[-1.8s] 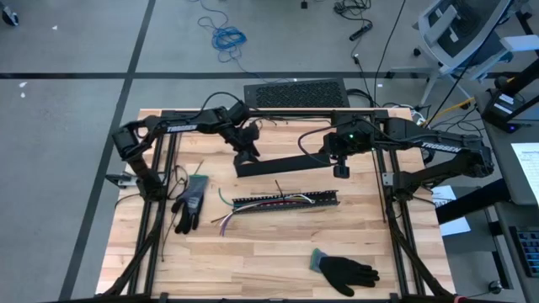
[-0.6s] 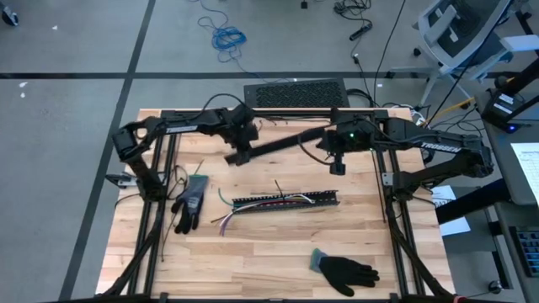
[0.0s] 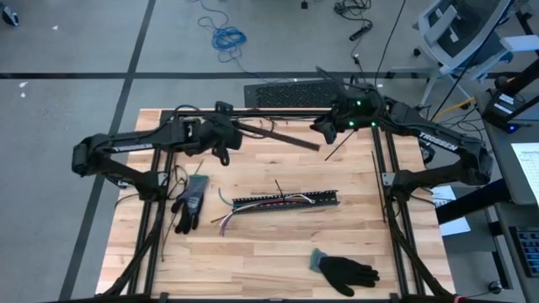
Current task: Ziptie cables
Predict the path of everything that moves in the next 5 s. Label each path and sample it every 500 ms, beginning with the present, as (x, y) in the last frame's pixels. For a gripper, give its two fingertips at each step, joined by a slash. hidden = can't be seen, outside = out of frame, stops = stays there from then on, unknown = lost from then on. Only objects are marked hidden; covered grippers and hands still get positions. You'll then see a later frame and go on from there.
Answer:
long black duct cover: (265, 133) (266, 151) (275, 148) (284, 144) (292, 141) (295, 139) (297, 141) (301, 149) (305, 159) (303, 162) (301, 164)
robot's left gripper: (237, 123)/(237, 124) (245, 137)/(245, 138) (251, 137)/(251, 137) (261, 124)/(261, 124) (270, 128)/(270, 129) (271, 126)/(271, 126) (274, 130)/(274, 131) (279, 138)/(279, 138) (281, 145)/(281, 146) stops
robot's right gripper: (310, 127)/(314, 123) (304, 147)/(308, 137) (296, 143)/(299, 132) (297, 141)/(302, 129) (291, 146)/(297, 134) (286, 145)/(292, 136) (283, 144)/(289, 135) (291, 154)/(296, 145) (295, 162)/(300, 154) stops

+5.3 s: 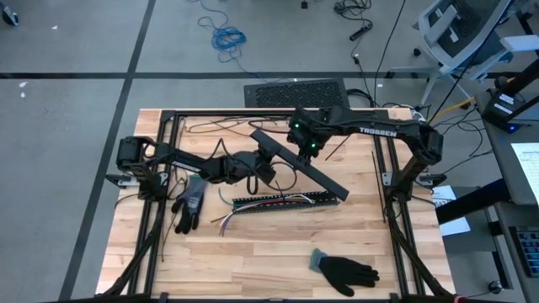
long black duct cover: (300, 165) (300, 162) (302, 161) (304, 160) (305, 161) (305, 159) (304, 159) (303, 158) (304, 158) (304, 157) (303, 154)
robot's right gripper: (294, 169)/(299, 161) (295, 164)/(301, 154) (297, 157)/(302, 142) (296, 159)/(301, 144) (295, 162)/(302, 148) (296, 160)/(301, 150) (297, 158)/(300, 151) (297, 159)/(300, 153) (297, 159)/(299, 154) (297, 161)/(299, 153) (297, 156)/(300, 149)

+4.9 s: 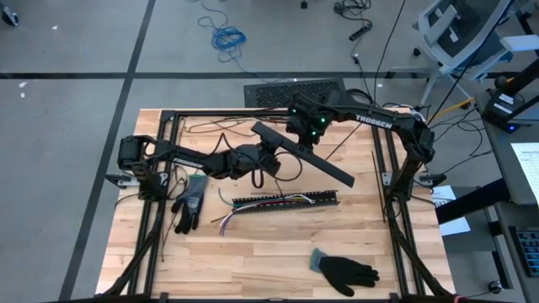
long black duct cover: (303, 154) (304, 153) (305, 154) (306, 154) (306, 155) (305, 155) (308, 147) (310, 142) (312, 143) (311, 148) (309, 152)
robot's left gripper: (284, 138)/(284, 139) (284, 137)/(284, 138) (287, 137)/(287, 137) (288, 137)/(288, 137) (288, 137)/(288, 137) (287, 137)/(287, 138) (287, 134)/(287, 135) (288, 127)/(288, 127) (289, 132)/(289, 132) (288, 138)/(288, 138) (289, 137)/(289, 138)
robot's right gripper: (297, 157)/(300, 149) (298, 155)/(300, 148) (299, 157)/(302, 148) (301, 156)/(304, 148) (301, 158)/(303, 151) (300, 159)/(303, 151) (301, 160)/(303, 149) (306, 154)/(309, 142) (302, 150)/(305, 138) (305, 152)/(307, 140) (303, 156)/(305, 145)

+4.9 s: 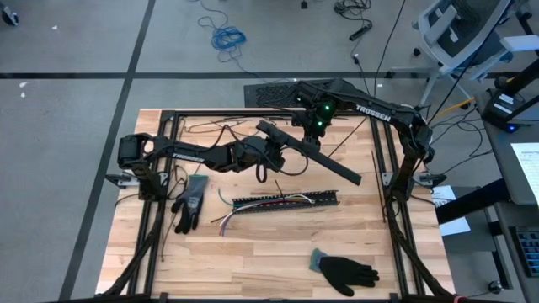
long black duct cover: (309, 152) (311, 149) (311, 150) (312, 151) (312, 151) (311, 151) (311, 150) (312, 149) (315, 147) (318, 148) (329, 162)
robot's left gripper: (289, 137)/(289, 138) (289, 134)/(289, 135) (290, 136)/(290, 136) (290, 136)/(290, 137) (290, 136)/(290, 137) (291, 135)/(290, 137) (289, 133)/(288, 135) (280, 132)/(279, 135) (263, 134)/(263, 138) (240, 149)/(241, 153) (225, 166)/(226, 169)
robot's right gripper: (303, 156)/(305, 145) (305, 152)/(309, 141) (303, 155)/(306, 144) (305, 155)/(308, 146) (305, 155)/(308, 146) (306, 155)/(308, 147) (307, 155)/(309, 147) (308, 152)/(310, 144) (310, 150)/(313, 143) (312, 152)/(314, 144) (321, 174)/(320, 164)

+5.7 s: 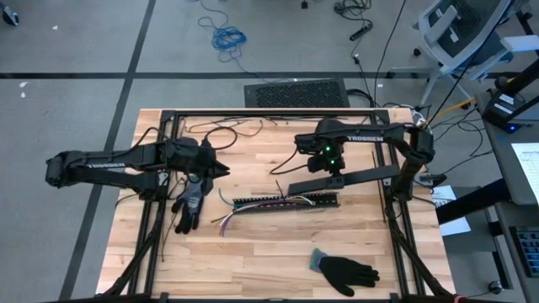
long black duct cover: (344, 180) (336, 174) (318, 153) (311, 122) (312, 116) (312, 117) (317, 120) (321, 124) (320, 142) (320, 170) (324, 192)
slotted black cable duct with wires: (285, 204) (285, 205) (285, 205) (285, 205) (285, 205) (283, 206) (273, 210) (264, 214) (264, 212) (265, 206) (264, 200)
grey and black work glove: (190, 204) (190, 204) (190, 204) (190, 204) (190, 204) (190, 203) (190, 202) (190, 201) (191, 200) (192, 194) (192, 187)
robot's left gripper: (229, 170)/(229, 173) (230, 168)/(231, 171) (242, 181)/(242, 185) (248, 195)/(248, 198) (247, 194)/(247, 202) (242, 200)/(242, 204) (220, 205)/(220, 208) (229, 205)/(229, 207) (233, 202)/(233, 205) (230, 193)/(231, 196) (230, 187)/(231, 189)
robot's right gripper: (339, 188)/(338, 178) (331, 181)/(331, 171) (313, 161)/(314, 151) (306, 126)/(309, 116) (307, 122)/(310, 111) (307, 122)/(310, 111) (310, 124)/(313, 113) (316, 130)/(318, 119) (316, 149)/(316, 138) (309, 172)/(309, 160) (321, 201)/(321, 190)

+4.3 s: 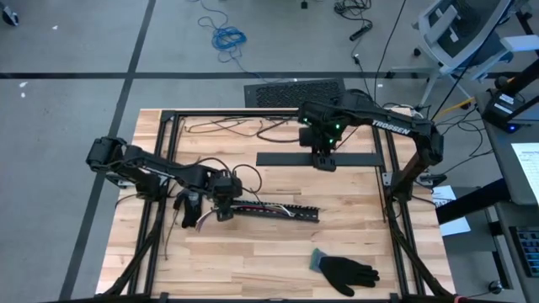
long black duct cover: (319, 159) (321, 186) (327, 200) (329, 204) (330, 203) (327, 205) stops
grey and black work glove: (192, 199) (192, 187) stops
robot's left gripper: (233, 199)/(233, 201) (231, 187)/(231, 189) (230, 192)/(231, 194) (229, 193)/(230, 196) (230, 194)/(230, 197) (230, 194)/(230, 197) (230, 194)/(230, 197) (230, 194)/(231, 197) (233, 194)/(234, 197) (235, 194)/(236, 197) (238, 196)/(239, 199)
robot's right gripper: (315, 165)/(315, 154) (313, 192)/(313, 180) (321, 205)/(322, 193) (324, 211)/(326, 200) (320, 209)/(322, 197) (321, 210)/(321, 197) stops

